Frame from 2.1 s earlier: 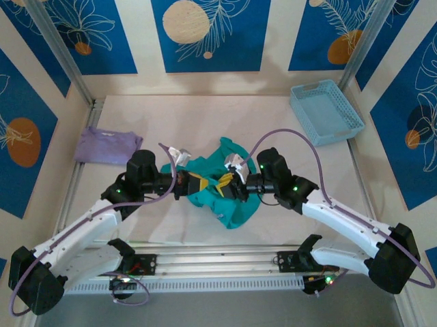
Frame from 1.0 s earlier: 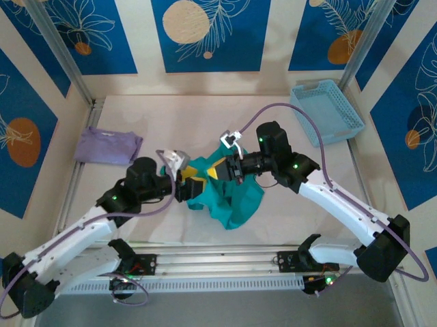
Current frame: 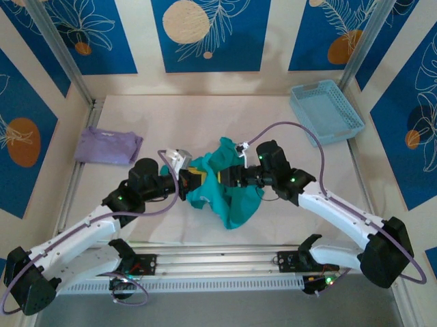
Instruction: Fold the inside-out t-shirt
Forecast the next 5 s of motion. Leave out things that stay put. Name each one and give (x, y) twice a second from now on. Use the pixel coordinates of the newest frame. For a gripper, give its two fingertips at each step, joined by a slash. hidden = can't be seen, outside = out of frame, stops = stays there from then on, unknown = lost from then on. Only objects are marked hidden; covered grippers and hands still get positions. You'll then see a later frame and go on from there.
robot's left gripper: (206, 174)/(206, 174) (189, 175)/(195, 178) (175, 169)/(190, 178) (193, 165)/(205, 177) (213, 176)/(213, 176) (212, 173)/(212, 173) (209, 171)/(210, 171) (196, 162)/(203, 164) (192, 166)/(199, 172) (209, 175)/(213, 179) (212, 174)/(212, 174)
robot's right gripper: (218, 175)/(226, 173) (222, 170)/(222, 170) (219, 168)/(219, 168) (216, 172)/(216, 172) (224, 177)/(226, 175) (226, 182)/(233, 175) (217, 181)/(217, 181) (217, 181)/(217, 181) (216, 181)/(216, 181) (216, 181)/(216, 181) (217, 183)/(220, 178)

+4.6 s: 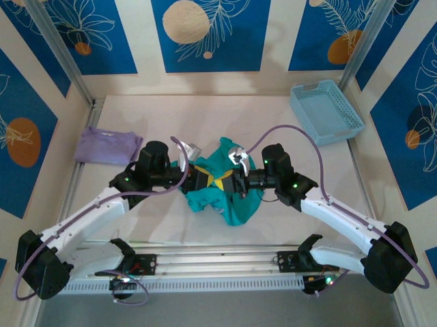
robot's left gripper: (211, 176)/(213, 178) (211, 174)/(211, 174) (213, 174)/(213, 174) (211, 173)/(213, 174) (193, 174)/(203, 186) (197, 171)/(205, 185) (206, 172)/(211, 184) (211, 178)/(211, 178) (200, 182)/(200, 182) (202, 185)/(202, 185) (202, 186)/(202, 186)
robot's right gripper: (216, 181)/(216, 181) (215, 184)/(219, 179) (216, 186)/(223, 175) (216, 179)/(216, 179) (233, 174)/(233, 174) (238, 172)/(238, 172) (238, 173)/(238, 173) (240, 173)/(240, 173) (232, 191)/(235, 187) (235, 194)/(244, 185) (235, 189)/(242, 182)

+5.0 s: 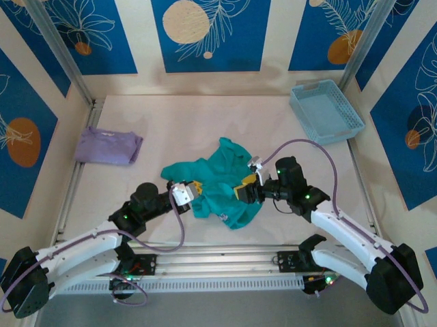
teal t-shirt: (218, 183) (218, 183) (218, 183) (218, 183) (221, 181) (217, 182) (212, 178) (204, 165) (198, 163) (199, 173) (199, 173)
robot's left gripper: (202, 186)/(202, 186) (201, 186)/(201, 186) (197, 199)/(197, 199) (198, 196)/(198, 196) (195, 165)/(195, 165) (168, 151)/(168, 151) (162, 153)/(162, 153) (131, 127)/(131, 127) (130, 138)/(130, 138) (145, 152)/(145, 152) (147, 153)/(147, 153)
robot's right gripper: (235, 189)/(242, 182) (234, 188)/(237, 184) (244, 191)/(244, 191) (240, 185)/(240, 185) (235, 157)/(235, 157) (238, 151)/(250, 147) (238, 161)/(246, 159) (264, 127)/(264, 127) (268, 157)/(270, 157) (257, 178)/(268, 180) (255, 192)/(265, 195)

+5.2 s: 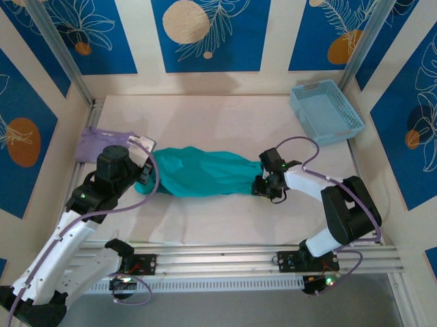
teal t-shirt: (199, 173) (198, 175) (197, 177) (195, 180) stops
robot's left gripper: (147, 153)/(147, 153) (140, 151)/(140, 151) (118, 133)/(118, 133) (137, 139)/(137, 139) (138, 141)/(138, 141) (140, 142)/(140, 142) stops
robot's right gripper: (255, 193)/(261, 194) (262, 170)/(262, 170) (272, 153)/(272, 153) (251, 159)/(258, 160) (246, 172)/(253, 173) (230, 165)/(238, 164) (237, 168)/(247, 167) (239, 170)/(248, 169) (238, 167)/(244, 166) (239, 167)/(241, 166) (247, 157)/(247, 157)

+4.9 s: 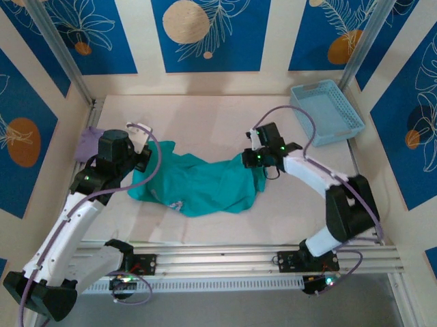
teal t-shirt: (194, 182) (195, 182) (195, 183) (195, 183) (195, 183) (195, 183) (195, 183) (198, 163) (190, 138) (210, 158) (208, 103)
robot's left gripper: (143, 144)/(143, 144) (141, 143)/(141, 143) (140, 149)/(140, 149) (142, 151)/(142, 151) (142, 151)/(142, 151) (142, 151)/(142, 151) (143, 151)/(143, 151) (138, 148)/(138, 148) (69, 110)/(69, 110) (123, 81)/(123, 81) (107, 59)/(107, 59)
robot's right gripper: (244, 158)/(245, 158) (254, 164)/(254, 164) (258, 188)/(258, 188) (256, 185)/(262, 187) (256, 188)/(262, 191) (255, 194)/(260, 197) (256, 197)/(259, 198) (261, 168)/(261, 168) (311, 114)/(311, 114) (298, 98)/(298, 98) (312, 83)/(312, 83)

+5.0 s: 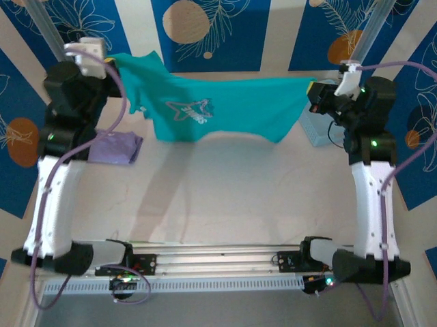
teal t-shirt: (208, 103) (181, 127) (205, 150) (216, 168) (215, 170) (215, 170) (214, 170) (207, 171) (206, 170) stops
robot's left gripper: (108, 59)/(108, 59) (26, 79)/(26, 79) (128, 56)/(128, 56) (158, 97)/(168, 98) (186, 137)/(198, 138) (249, 195)/(253, 207) (252, 201)/(252, 204) (234, 203)/(234, 203) (234, 203)/(234, 204) (227, 201)/(227, 201) (222, 199)/(222, 199)
robot's right gripper: (312, 83)/(312, 83) (347, 102)/(347, 102) (320, 86)/(320, 86) (280, 104)/(289, 106) (265, 153)/(276, 155) (278, 183)/(290, 188) (279, 183)/(290, 188) (266, 198)/(278, 200) (270, 214)/(279, 215) (266, 193)/(266, 193) (257, 174)/(260, 174)

